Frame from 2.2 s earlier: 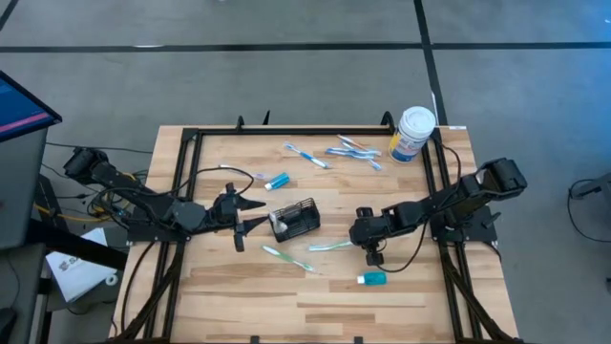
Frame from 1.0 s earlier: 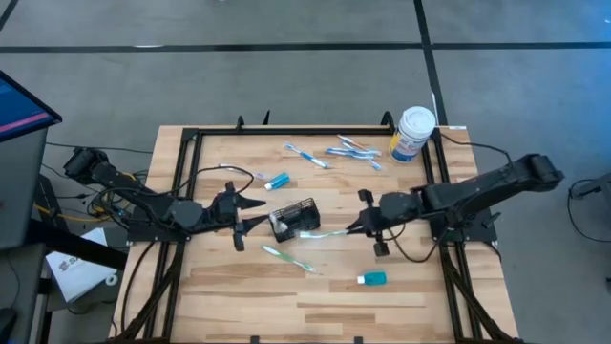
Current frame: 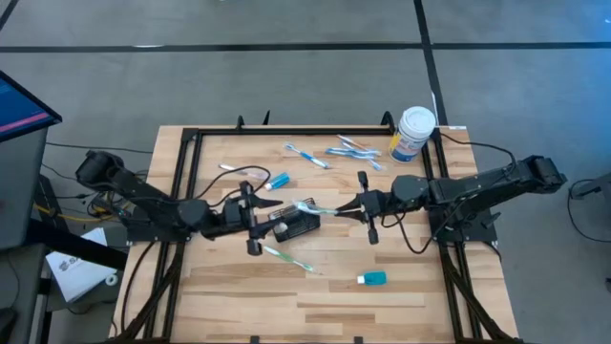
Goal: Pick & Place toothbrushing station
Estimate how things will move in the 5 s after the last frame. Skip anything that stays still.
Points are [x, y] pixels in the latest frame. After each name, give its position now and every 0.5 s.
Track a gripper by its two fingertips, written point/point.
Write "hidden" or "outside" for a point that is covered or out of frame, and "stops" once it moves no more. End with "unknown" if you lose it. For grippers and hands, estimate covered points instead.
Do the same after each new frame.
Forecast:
teal and white toothbrush: [321, 210] [321, 210] [321, 210] [321, 210] [321, 210] [320, 211] [317, 212] [309, 216] [293, 224] [281, 229] [277, 228]
robot's left gripper: [284, 202]/[286, 216] [303, 199]/[305, 213] [311, 202]/[312, 217] [321, 201]/[322, 216] [321, 206]/[321, 213] [321, 213]/[321, 214] [321, 215]/[321, 216] [312, 216]/[312, 217] [295, 229]/[295, 230] [287, 238]/[287, 239] [281, 228]/[281, 229]

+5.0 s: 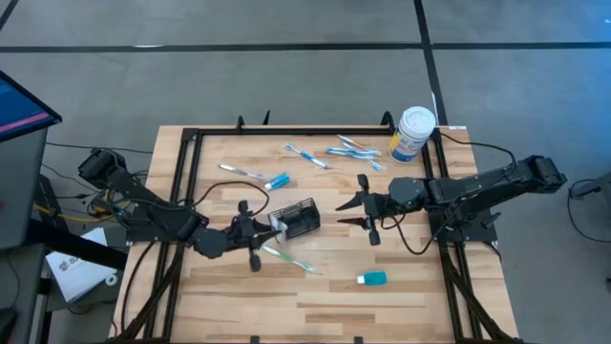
robot's left gripper: [281, 228]/[281, 229] [279, 221]/[279, 222] [275, 215]/[276, 216] [274, 216]/[274, 216] [272, 217]/[272, 217] [279, 222]/[280, 223] [279, 224]/[279, 225] [278, 224]/[279, 227] stops

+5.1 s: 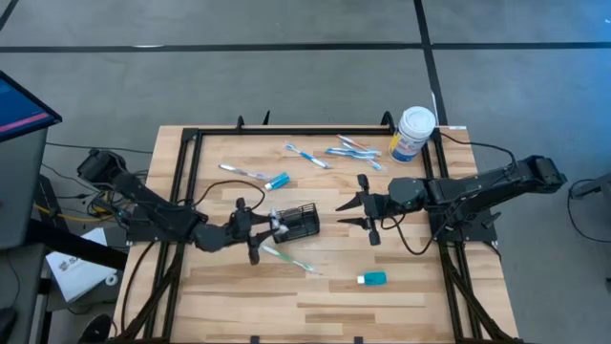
robot's left gripper: [276, 218]/[279, 228] [271, 211]/[274, 221] [262, 184]/[266, 192] [259, 161]/[264, 166] [250, 148]/[255, 152] [247, 155]/[252, 158] [252, 167]/[256, 172] [254, 169]/[256, 175] [251, 174]/[254, 180] [251, 177]/[252, 177] [255, 172]/[255, 172]

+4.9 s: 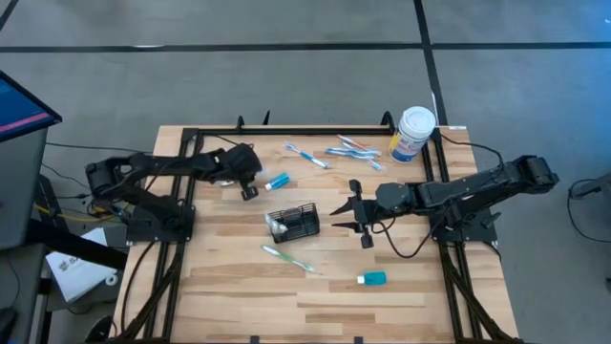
purple and white toothbrush: [244, 178] [255, 177] [266, 177] [273, 181] [273, 191] [270, 199] [270, 203] [274, 208] [275, 213] stops
robot's left gripper: [255, 174]/[255, 174] [258, 164]/[258, 164] [269, 165]/[269, 165] [278, 177]/[278, 177] [276, 187]/[276, 187] [269, 195]/[269, 196] [268, 198]/[268, 198] [275, 203]/[275, 203] [276, 208]/[276, 208] [273, 211]/[273, 211] [275, 214]/[275, 214]

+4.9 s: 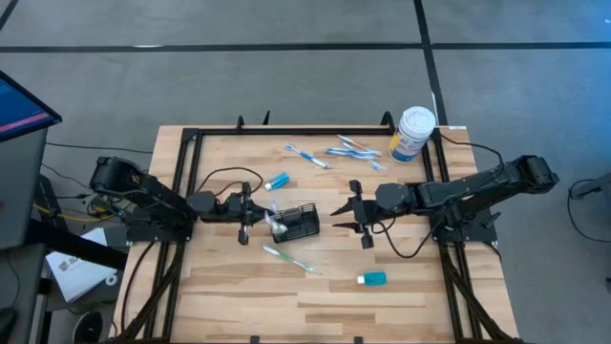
robot's left gripper: [274, 213]/[274, 213] [275, 214]/[275, 214] [275, 205]/[275, 209] [272, 201]/[273, 209] [260, 197]/[259, 206] [261, 227]/[259, 232] [285, 245]/[285, 245] [290, 270]/[290, 270] [296, 281]/[296, 281] [296, 270]/[296, 270] [300, 263]/[300, 263]

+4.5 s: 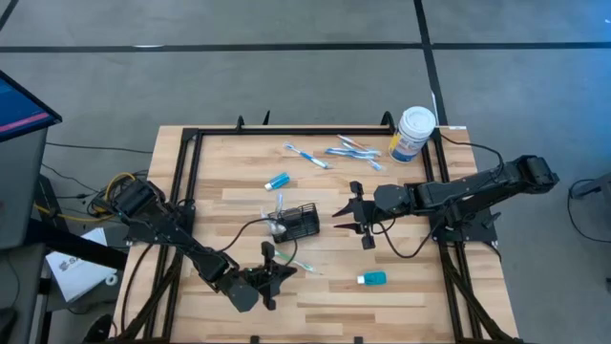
robot's left gripper: [296, 270]/[296, 270] [300, 263]/[300, 263] [300, 262]/[300, 262] [298, 261]/[297, 266] [296, 259]/[295, 267] [295, 259]/[294, 267] [294, 261]/[293, 269] [294, 260]/[293, 268] [296, 258]/[294, 266] [295, 250]/[294, 260] [292, 244]/[291, 255]
robot's right gripper: [334, 226]/[332, 218] [334, 226]/[332, 218] [334, 227]/[333, 218] [334, 227]/[333, 218] [334, 227]/[333, 218] [334, 227]/[333, 218] [334, 227]/[333, 218] [334, 226]/[333, 218] [334, 227]/[333, 218] [336, 230]/[334, 221] [333, 257]/[331, 249]

